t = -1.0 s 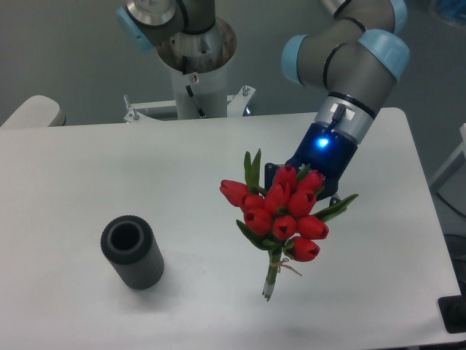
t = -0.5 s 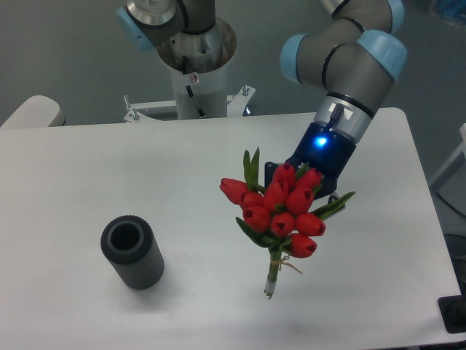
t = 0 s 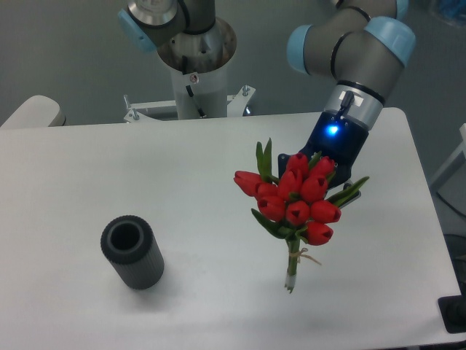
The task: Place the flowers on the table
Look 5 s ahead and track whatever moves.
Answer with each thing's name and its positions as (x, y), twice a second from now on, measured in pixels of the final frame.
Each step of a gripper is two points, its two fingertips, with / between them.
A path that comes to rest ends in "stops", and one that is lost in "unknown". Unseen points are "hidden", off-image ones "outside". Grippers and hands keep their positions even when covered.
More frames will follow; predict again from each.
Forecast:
red tulip bouquet: (296, 201) (295, 199) (291, 198) (287, 194) (289, 182) (291, 180) (297, 181) (297, 183) stops
gripper: (298, 233)/(282, 224) (307, 224)/(292, 217) (315, 213)/(303, 206) (312, 199)/(303, 191) (309, 178)/(303, 169) (307, 180)/(302, 171) (317, 177)/(312, 168) (315, 181)/(310, 171) (313, 183)/(307, 170) (318, 191)/(306, 165) (326, 207)/(310, 175)

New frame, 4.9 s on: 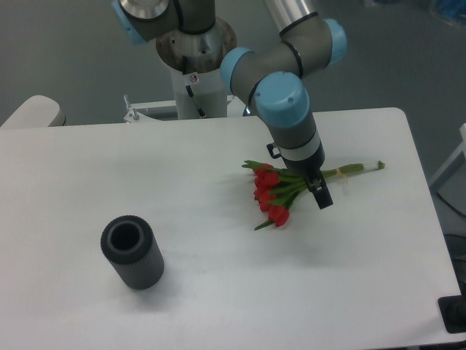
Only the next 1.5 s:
gripper: (325, 203)/(309, 171) (326, 213)/(306, 180) (326, 224)/(300, 190) (317, 240)/(287, 206)

